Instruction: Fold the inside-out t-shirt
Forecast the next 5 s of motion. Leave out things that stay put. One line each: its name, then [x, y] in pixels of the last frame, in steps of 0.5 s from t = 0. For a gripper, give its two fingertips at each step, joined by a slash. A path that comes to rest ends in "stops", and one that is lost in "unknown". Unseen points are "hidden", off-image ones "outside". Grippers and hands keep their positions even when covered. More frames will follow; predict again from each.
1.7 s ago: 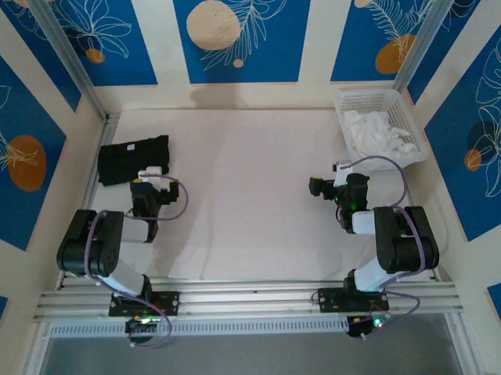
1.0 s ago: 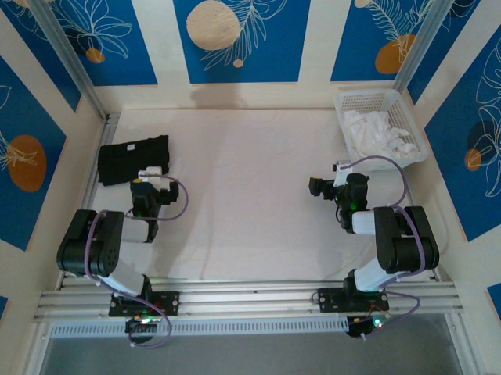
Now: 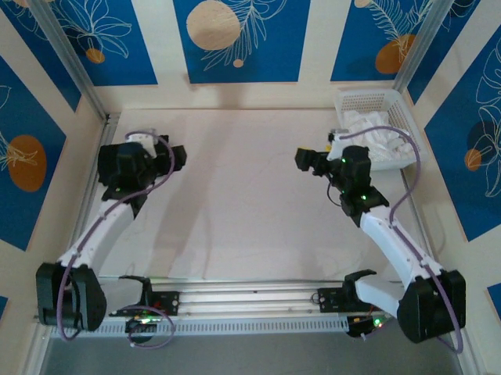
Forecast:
white t-shirt: [377, 137] [376, 137] [375, 137] [353, 147] [316, 163] [279, 178] [261, 184] [259, 184] [259, 184] [257, 171] [252, 152]
robot's left gripper: [154, 152]/[181, 148] [185, 160]/[211, 161] [191, 167]/[215, 168] [191, 170]/[215, 171] [191, 169]/[215, 170] [162, 168]/[186, 161] [155, 162]/[177, 159] [141, 160]/[161, 165] [199, 165]/[220, 170] [234, 182]/[237, 182] [209, 113]/[209, 113]
robot's right gripper: [302, 148]/[327, 147] [353, 133]/[377, 142] [368, 139]/[390, 147] [370, 140]/[372, 141] [394, 73]/[396, 74] [310, 93]/[313, 93] [260, 157]/[273, 158] [267, 168]/[281, 167] [273, 195]/[288, 192] [277, 206]/[278, 206] [301, 122]/[302, 122]

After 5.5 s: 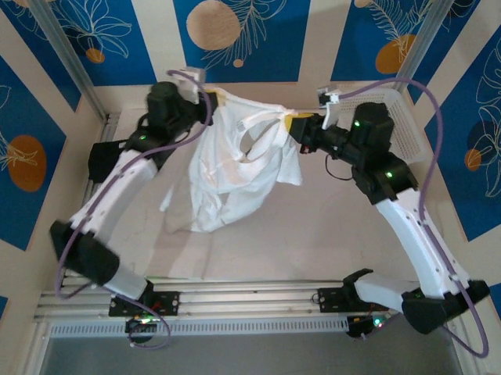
white t-shirt: [237, 162] [248, 191] [255, 168] [259, 152] [256, 164] [253, 176] [248, 181] [239, 176] [237, 173] stops
robot's left gripper: [214, 93]/[214, 93] [208, 182]/[225, 185] [241, 196]/[242, 196] [167, 105]/[167, 105] [144, 100]/[144, 100] [149, 62]/[149, 62] [169, 123]/[186, 122] [166, 207]/[184, 204] [160, 224]/[176, 219] [170, 215]/[170, 214] [177, 216]/[191, 216]
robot's right gripper: [288, 118]/[289, 118] [291, 139]/[292, 140] [302, 138]/[302, 138] [351, 90]/[352, 90] [369, 94]/[370, 94] [345, 62]/[346, 62] [292, 120]/[304, 120] [290, 203]/[303, 204] [288, 222]/[299, 224] [297, 200]/[297, 201] [296, 201]/[297, 201]

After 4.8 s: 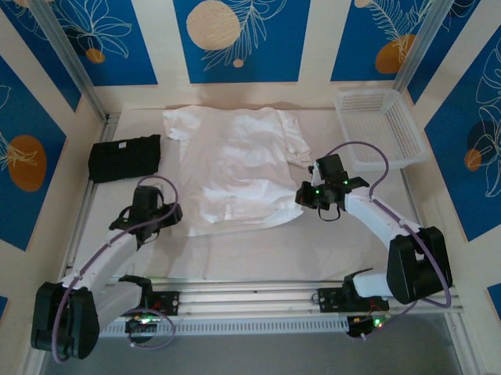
white t-shirt: [236, 170] [236, 170] [236, 171] [237, 171] [237, 172] [237, 172] [242, 175] [246, 178] [245, 175] [245, 174] [249, 175]
robot's left gripper: [166, 214]/[177, 210] [187, 220]/[196, 221] [186, 216]/[186, 216] [167, 214]/[180, 213] [229, 206]/[241, 216] [244, 207]/[245, 207] [260, 198]/[260, 198] [259, 182]/[259, 182] [259, 171]/[259, 171] [257, 173]/[257, 173] [277, 158]/[277, 158]
robot's right gripper: [298, 199]/[298, 199] [296, 201]/[296, 201] [301, 202]/[301, 202] [301, 201]/[302, 202] [300, 202]/[300, 202] [301, 202]/[302, 202] [314, 179]/[316, 180] [290, 188]/[304, 186] [255, 216]/[264, 209] [254, 196]/[263, 190] [241, 187]/[254, 178]

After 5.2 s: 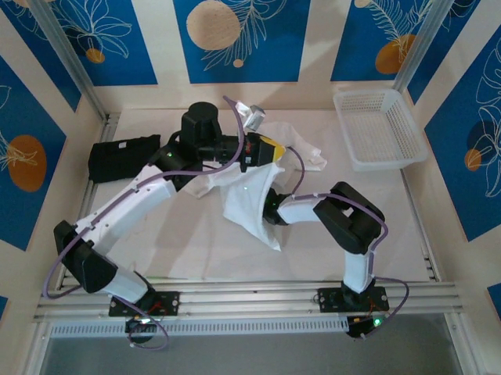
white t-shirt: [250, 176] [254, 173] [256, 168] [251, 179] [245, 182] [243, 174] [254, 168] [252, 167] [250, 166] [258, 177] [258, 177]
robot's left gripper: [284, 151]/[284, 151] [285, 143]/[285, 143] [273, 125]/[273, 125] [203, 106]/[203, 106] [202, 138]/[202, 138] [213, 143]/[213, 143] [195, 170]/[201, 169] [220, 173]/[235, 174] [216, 176]/[227, 175] [209, 167]/[224, 168] [234, 154]/[247, 158]
robot's right gripper: [240, 183]/[255, 175] [251, 179]/[269, 175] [254, 179]/[272, 176] [266, 189]/[266, 189] [247, 174]/[248, 174] [237, 138]/[238, 138] [247, 126]/[247, 126] [241, 134]/[242, 134] [245, 113]/[245, 113] [261, 132]/[261, 132] [265, 138]/[265, 138]

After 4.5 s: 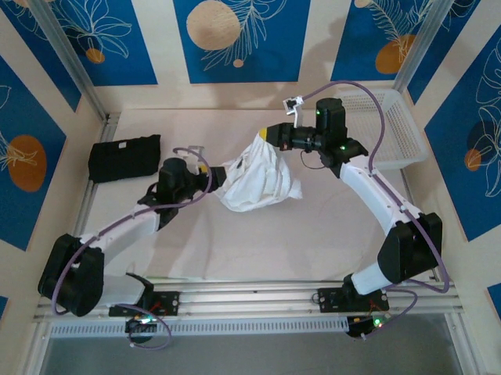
white t-shirt: [258, 177] [258, 177] [258, 177] [256, 176] [253, 174] [256, 185] [258, 187] [262, 166] [266, 163] [266, 182] [265, 190]
robot's left gripper: [208, 167]/[223, 168] [234, 154]/[247, 158] [255, 151]/[256, 151] [210, 129]/[210, 129] [199, 160]/[200, 160] [214, 171]/[228, 174] [251, 176]/[254, 177] [216, 123]/[216, 123] [214, 116]/[214, 116] [220, 130]/[220, 130] [220, 132]/[220, 132]
robot's right gripper: [261, 132]/[261, 132] [265, 138]/[265, 138] [267, 138]/[267, 138] [297, 121]/[297, 120] [298, 133]/[298, 133] [276, 150]/[277, 150] [276, 150]/[277, 150] [309, 126]/[309, 126] [300, 113]/[301, 112] [286, 138]/[293, 137] [250, 187]/[260, 179]

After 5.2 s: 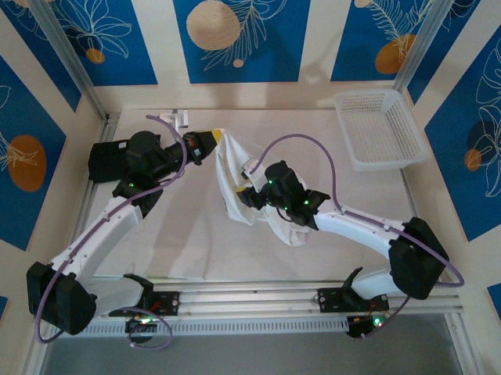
white t-shirt: [265, 190] [265, 193] [266, 197] [266, 200] [267, 199] [268, 197] [268, 201] stops
robot's left gripper: [220, 132]/[220, 132] [219, 133]/[219, 133] [204, 137]/[204, 137] [213, 171]/[226, 175] [241, 186]/[246, 188] [246, 168]/[246, 168] [238, 162]/[238, 162] [231, 160]/[231, 160] [216, 167]/[222, 168] [226, 188]/[236, 194] [236, 186]/[236, 186]
robot's right gripper: [240, 189]/[249, 179] [236, 176]/[236, 176] [250, 164]/[250, 163] [250, 159]/[251, 159] [251, 159]/[252, 159] [255, 137]/[256, 137] [265, 177]/[272, 171] [254, 183]/[254, 182] [249, 178]/[249, 178] [249, 175]/[249, 175] [252, 174]/[252, 174]

